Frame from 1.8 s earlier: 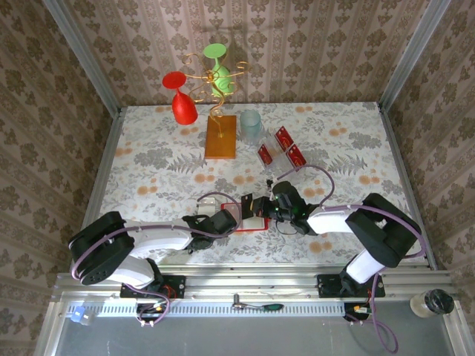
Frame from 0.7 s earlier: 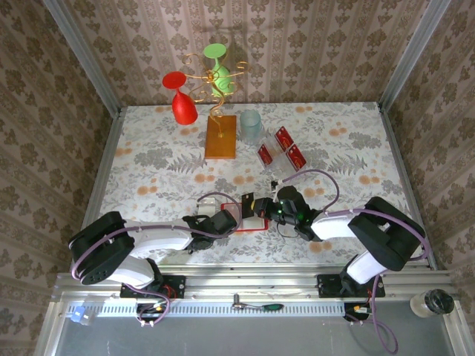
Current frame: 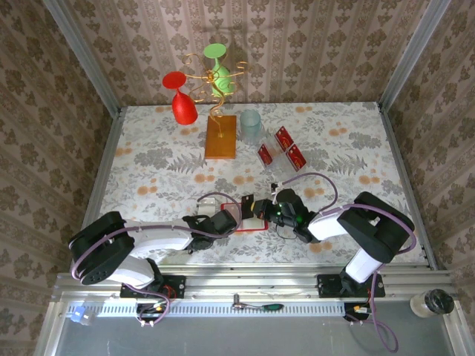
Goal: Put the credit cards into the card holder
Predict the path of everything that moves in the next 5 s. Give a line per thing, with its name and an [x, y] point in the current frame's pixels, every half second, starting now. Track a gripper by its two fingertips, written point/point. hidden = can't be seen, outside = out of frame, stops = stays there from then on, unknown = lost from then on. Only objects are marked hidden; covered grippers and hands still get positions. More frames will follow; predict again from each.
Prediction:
robot's left gripper: [194, 220]/[220, 220] [194, 220]/[220, 220] [194, 220]/[220, 220] [197, 210]/[224, 212] [201, 210]/[227, 214] [197, 214]/[223, 217] stops

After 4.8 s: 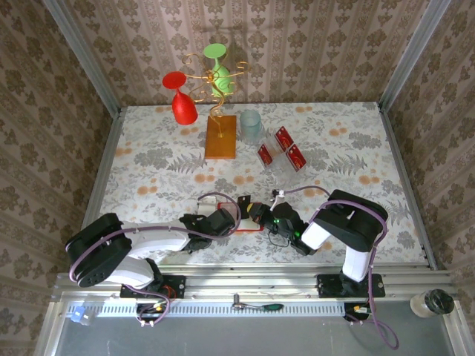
black credit card: [244, 208] [244, 201] [244, 195] [242, 189] [240, 182] [242, 182] [243, 186] [241, 186] [240, 185] [244, 188] [249, 192]
robot's left gripper: [195, 217]/[221, 218] [195, 217]/[221, 218] [193, 202]/[219, 201] [217, 181]/[236, 176] [232, 175]/[240, 171] [241, 173]/[242, 173] [242, 176]/[242, 176] [241, 182]/[241, 182] [238, 175]/[238, 175] [235, 178]/[239, 174] [214, 189]/[232, 183]
robot's right gripper: [249, 207]/[249, 207] [250, 209]/[250, 209] [251, 194]/[251, 194] [248, 184]/[248, 185] [246, 180]/[246, 180] [248, 183]/[249, 187] [268, 170]/[278, 181] [257, 187]/[263, 191] [244, 185]/[247, 188] [242, 183]/[242, 183] [256, 194]/[256, 194]

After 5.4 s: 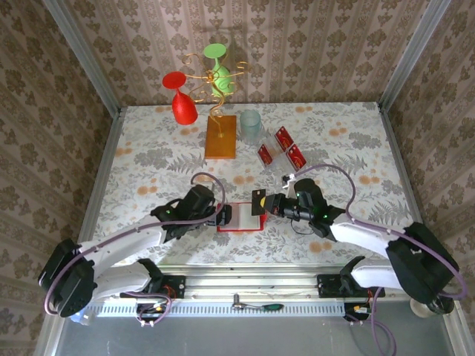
black credit card: [258, 202] [246, 208] [246, 205] [245, 205] [245, 205] [244, 207] [242, 209] [243, 211] [243, 213] stops
robot's left gripper: [201, 207]/[226, 210] [196, 211]/[222, 216] [197, 214]/[222, 219] [195, 216]/[220, 221] [196, 216]/[221, 220] [191, 217]/[217, 220] stops
robot's right gripper: [262, 202]/[262, 202] [250, 207]/[250, 207] [250, 205]/[250, 206] [249, 205]/[249, 205] [248, 205]/[249, 206] [247, 206]/[248, 206] [246, 208]/[246, 209] [245, 211]/[246, 211] [246, 213]/[246, 213] stops

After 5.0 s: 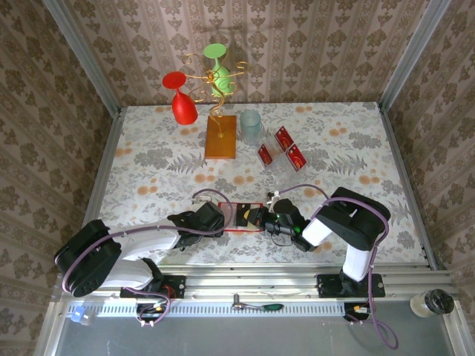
black credit card: [243, 215] [243, 216] [243, 217] [242, 217] [241, 217] [239, 217] [235, 217] [235, 216] [235, 216] [229, 216] [229, 216]
robot's left gripper: [191, 219]/[217, 222] [191, 219]/[217, 221] [191, 219]/[217, 221] [191, 219]/[217, 221] [193, 218]/[219, 220] [193, 218]/[219, 220] [193, 218]/[219, 220] [193, 218]/[219, 219] [193, 218]/[219, 219] [190, 221]/[215, 221] [180, 224]/[206, 222]
robot's right gripper: [246, 215]/[246, 215] [246, 216]/[247, 216] [246, 217]/[247, 217] [239, 215]/[243, 217] [250, 217]/[255, 218] [248, 217]/[250, 217] [243, 217]/[244, 217] [242, 218]/[243, 218] [241, 219]/[242, 219] [235, 217]/[236, 217] [237, 213]/[238, 213]

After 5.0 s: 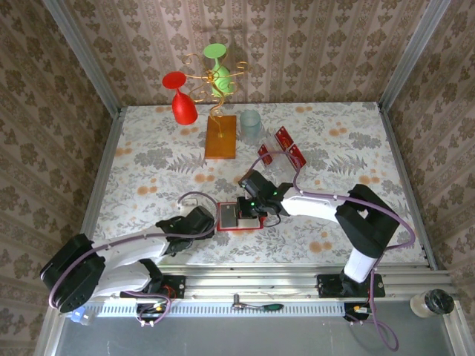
robot's left gripper: [180, 224]/[206, 222] [183, 222]/[209, 221] [185, 221]/[211, 220] [185, 219]/[211, 219] [195, 207]/[219, 203] [210, 207]/[231, 203] [214, 203]/[235, 200] [227, 195]/[245, 192] [242, 200]/[260, 198] [246, 205]/[264, 202] [230, 192]/[247, 187]
robot's right gripper: [237, 213]/[238, 213] [239, 219]/[239, 219] [235, 220]/[235, 220] [237, 210]/[245, 209] [257, 210]/[269, 210] [264, 213]/[264, 213] [263, 214]/[264, 214] [261, 213]/[262, 213] [268, 201]/[277, 203] [280, 195]/[288, 197] [260, 202]/[267, 203]

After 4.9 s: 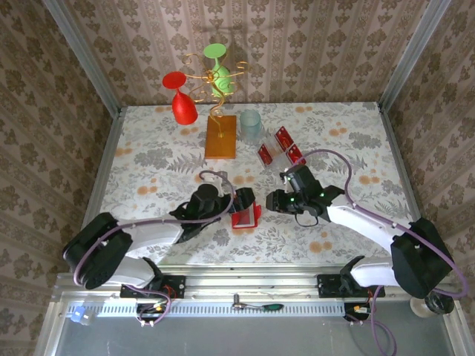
robot's left gripper: [235, 195]/[253, 192] [185, 187]/[203, 178] [187, 207]/[208, 199] [205, 206]/[229, 206] [210, 207]/[234, 210] stops
robot's right gripper: [267, 204]/[275, 205] [221, 202]/[228, 202] [240, 210]/[246, 210] [246, 215]/[251, 215] [245, 215]/[251, 215] [250, 201]/[257, 201] [259, 203]/[268, 204] [260, 209]/[265, 209] [260, 207]/[263, 207] [254, 206]/[254, 206] [246, 208]/[247, 208]

